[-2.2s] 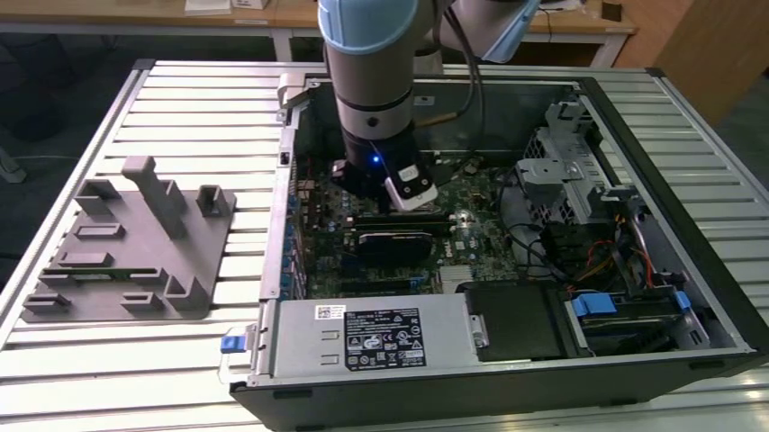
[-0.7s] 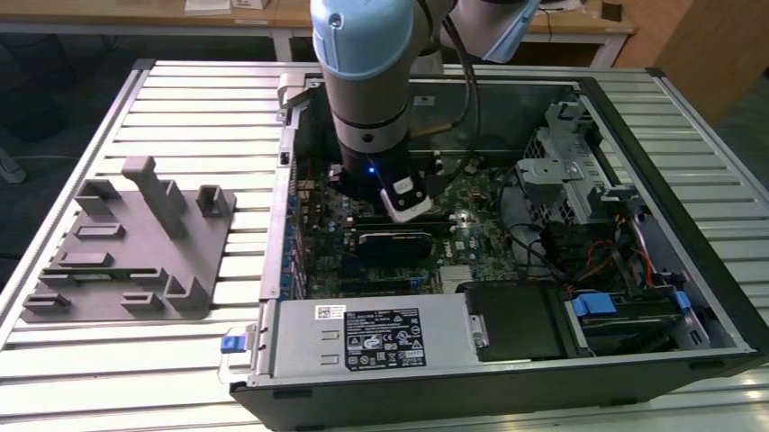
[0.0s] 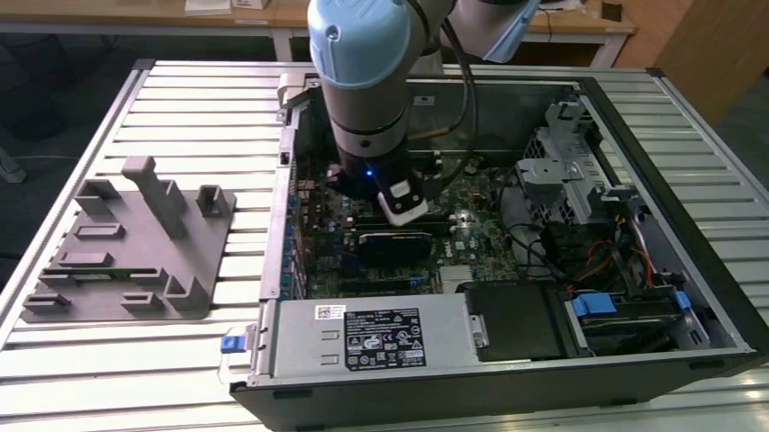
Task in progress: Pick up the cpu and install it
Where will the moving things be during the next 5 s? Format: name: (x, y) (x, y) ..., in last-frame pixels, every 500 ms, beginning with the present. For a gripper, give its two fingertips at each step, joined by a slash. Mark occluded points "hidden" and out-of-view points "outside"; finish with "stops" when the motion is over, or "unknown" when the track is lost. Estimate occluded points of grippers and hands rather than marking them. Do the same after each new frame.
gripper: (378, 206)/(377, 206) (377, 206)/(377, 206) (377, 206)/(377, 206) (377, 203)/(377, 203) (378, 197)/(377, 197) (378, 191)/(378, 191) (378, 184)/(378, 184) (380, 180)/(380, 180) (387, 180)/(387, 180) (394, 182)/(394, 182) (399, 187)/(399, 187)

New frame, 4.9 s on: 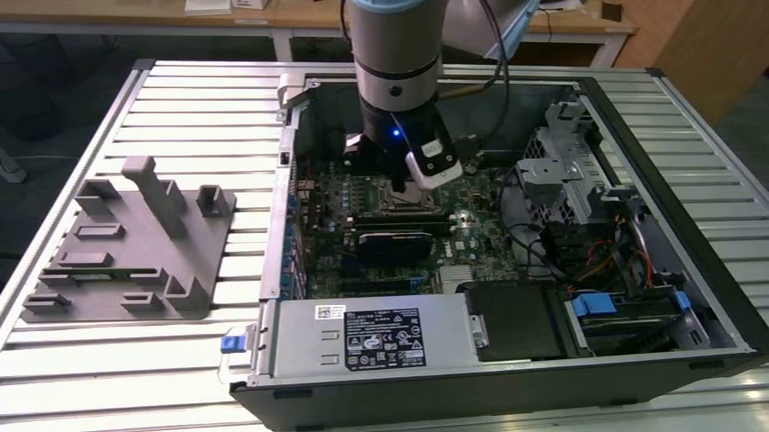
gripper: (398, 186)/(398, 186) (402, 190)/(401, 190) (401, 193)/(401, 193) (399, 196)/(399, 196) (397, 199)/(397, 199) (395, 202)/(395, 202) (393, 204)/(393, 204) (390, 205)/(390, 205) stops

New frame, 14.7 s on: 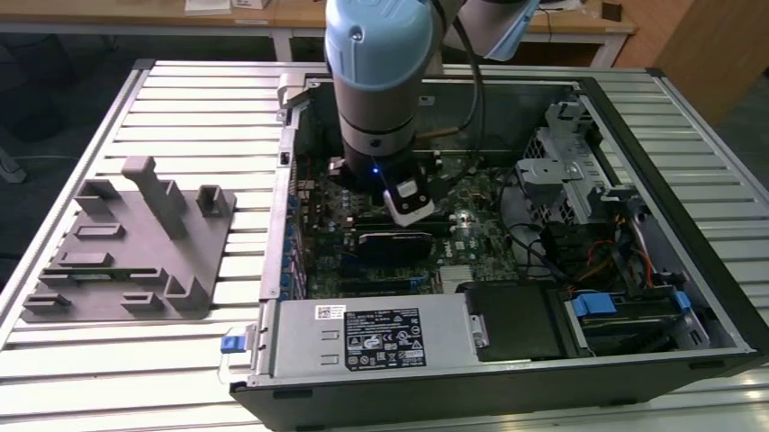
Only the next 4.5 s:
gripper: (378, 199)/(377, 199) (378, 193)/(378, 193) (378, 189)/(378, 189) (379, 193)/(379, 193) (385, 195)/(385, 195) (394, 196)/(394, 196) (399, 193)/(399, 193) (403, 189)/(403, 189) (407, 185)/(407, 185) (411, 182)/(411, 182)

